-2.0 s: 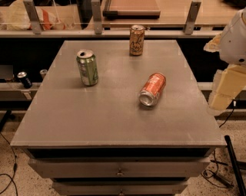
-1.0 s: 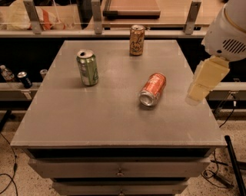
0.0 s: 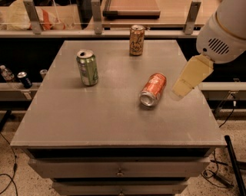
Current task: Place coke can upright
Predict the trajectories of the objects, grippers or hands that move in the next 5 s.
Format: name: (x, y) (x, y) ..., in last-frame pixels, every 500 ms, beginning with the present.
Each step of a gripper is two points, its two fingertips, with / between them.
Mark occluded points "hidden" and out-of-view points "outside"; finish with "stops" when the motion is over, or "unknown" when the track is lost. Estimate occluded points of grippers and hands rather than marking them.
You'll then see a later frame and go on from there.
robot gripper: (175, 98)/(203, 46) (161, 90)/(200, 51) (146, 84)/(196, 62) (138, 81)/(193, 70) (136, 80)/(194, 73) (134, 79)/(194, 75) (130, 80)/(190, 79) (128, 80)/(186, 82) (128, 81)/(185, 85) (129, 82)/(185, 88) (131, 83)/(186, 90)

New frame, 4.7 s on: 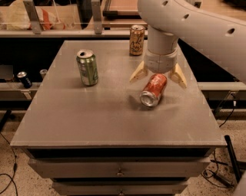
red Coca-Cola can: (153, 90) (153, 90) (153, 90) (153, 90) (156, 90) (156, 89) (158, 82) (161, 76) (165, 72) stops
robot gripper: (130, 83)/(185, 88) (132, 84)/(187, 90) (134, 85)/(186, 91) (135, 86)/(183, 91) (144, 90)/(171, 93) (143, 89)/(169, 91) (145, 82)/(170, 85) (148, 75)/(172, 78) (151, 69)/(174, 73) (150, 67)/(173, 72) (150, 68)/(172, 72)

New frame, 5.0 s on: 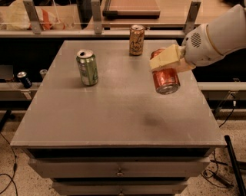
red Coca-Cola can: (165, 71) (162, 71) (160, 71) (157, 72) (156, 72) (155, 72) (155, 72) (155, 74) (156, 77) (158, 78) (159, 80)
robot gripper: (150, 68)/(172, 72) (149, 69)/(167, 70) (147, 71)/(162, 68) (145, 73)/(157, 68) (143, 73)/(155, 67) (143, 74)/(154, 66) (144, 75)/(154, 64) (145, 78)/(154, 64) (148, 81)/(156, 66) (151, 83)/(158, 68) (152, 86)/(159, 69)

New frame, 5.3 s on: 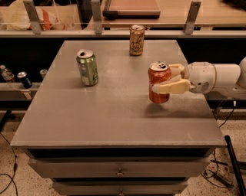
red Coca-Cola can: (160, 82) (159, 84) (158, 85) (158, 85) (157, 85) (157, 85) (156, 85) (158, 87) stops
robot gripper: (152, 88)/(159, 71) (151, 90)/(158, 72) (150, 91)/(158, 73) (150, 91)/(157, 74) (149, 91)/(156, 74) (149, 91)/(156, 75) (148, 90)/(155, 75) (154, 102)/(157, 67) (159, 106)/(160, 64) (164, 105)/(164, 60) (171, 105)/(170, 55)

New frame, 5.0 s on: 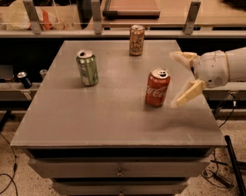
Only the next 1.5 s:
robot gripper: (171, 105)/(170, 55) (181, 105)/(178, 51) (187, 105)/(185, 49) (187, 105)/(186, 50)

